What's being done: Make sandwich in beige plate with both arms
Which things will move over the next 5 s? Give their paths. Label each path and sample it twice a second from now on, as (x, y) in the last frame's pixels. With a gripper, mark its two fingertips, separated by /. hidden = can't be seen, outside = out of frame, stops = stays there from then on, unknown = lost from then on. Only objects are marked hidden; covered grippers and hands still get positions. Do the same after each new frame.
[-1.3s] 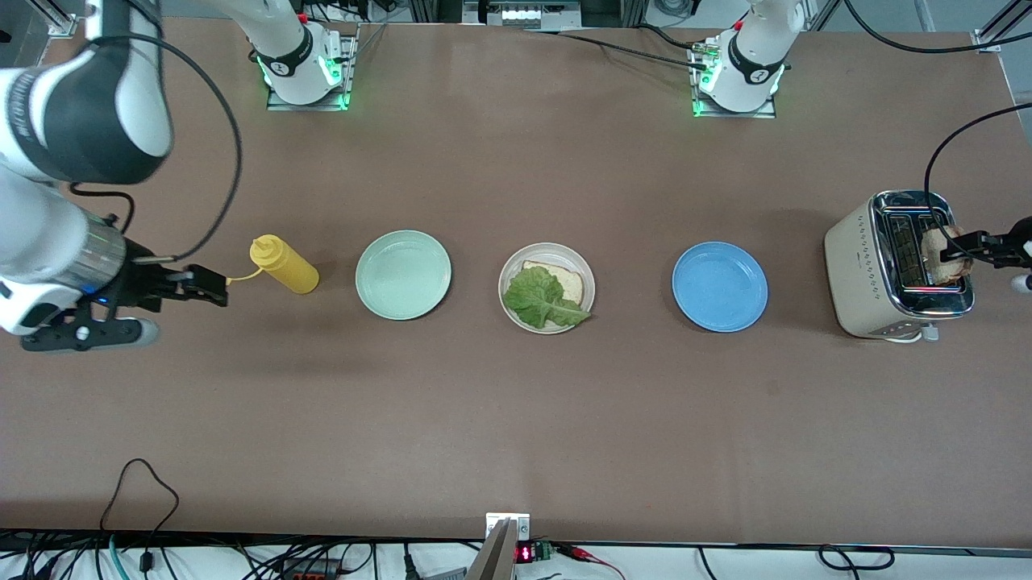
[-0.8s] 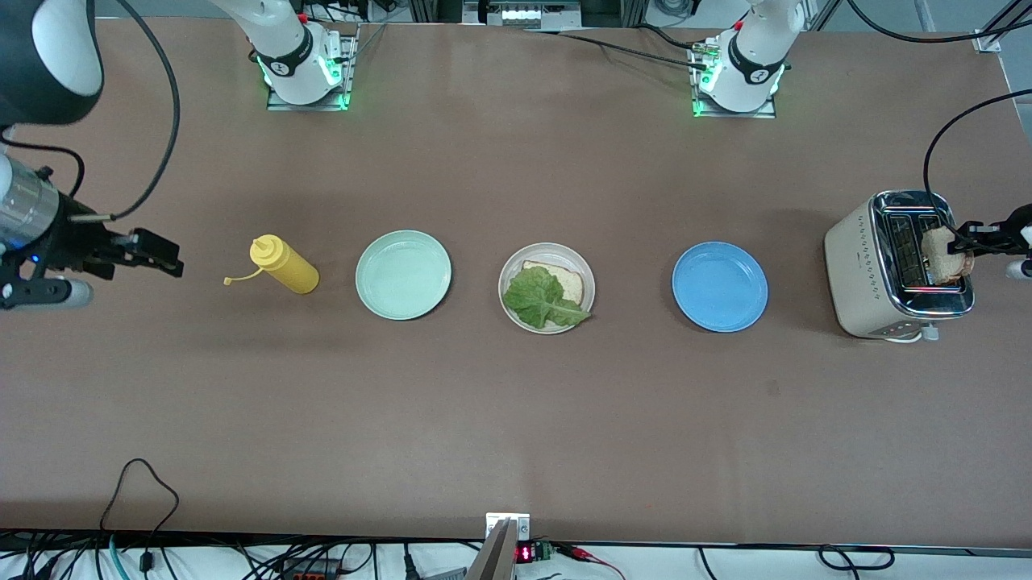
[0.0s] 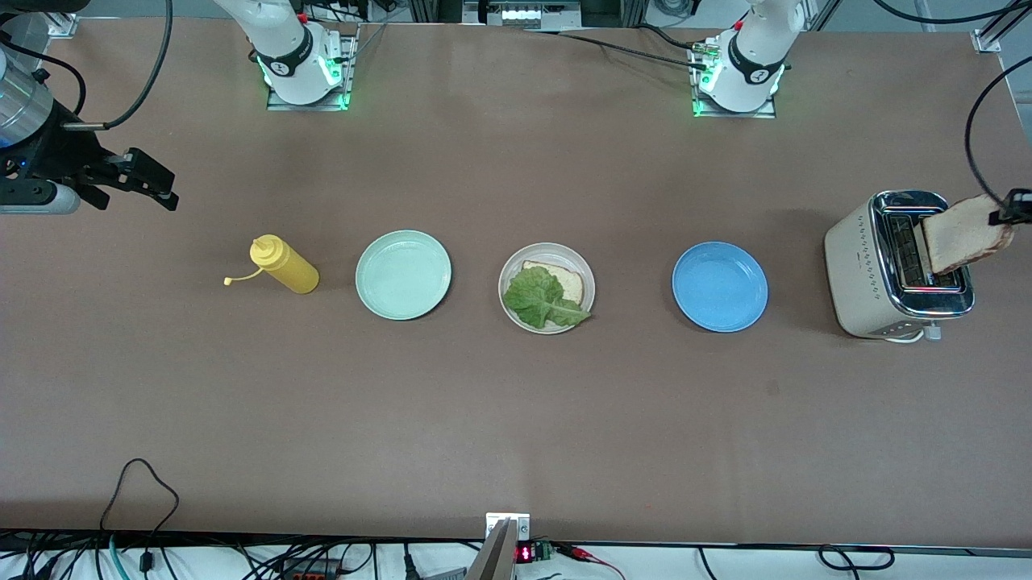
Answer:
slice of toast: (966, 235) (938, 230) (807, 250) (655, 264) (579, 287) (552, 284) stops
robot's left gripper: (993, 220)/(998, 221) (984, 216)/(990, 218) (830, 238)/(834, 241) (676, 257)/(680, 258) (599, 285)/(602, 285) (578, 280)/(580, 281) (568, 282)/(570, 283) (570, 280)/(573, 282) (581, 281)/(594, 290) (615, 266)/(638, 286) (684, 258)/(719, 282)

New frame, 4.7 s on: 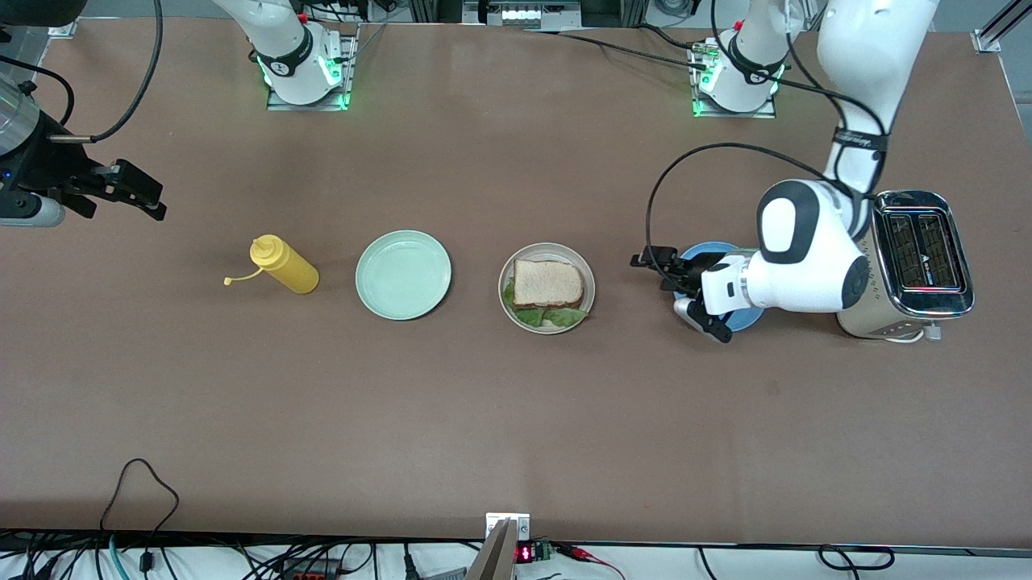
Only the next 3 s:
robot's left gripper: (635, 261)/(663, 284) (719, 255)/(761, 279) (794, 231)/(851, 253) (871, 220)/(940, 223) (865, 212)/(932, 215) (860, 199)/(926, 204) (861, 200)/(927, 205)

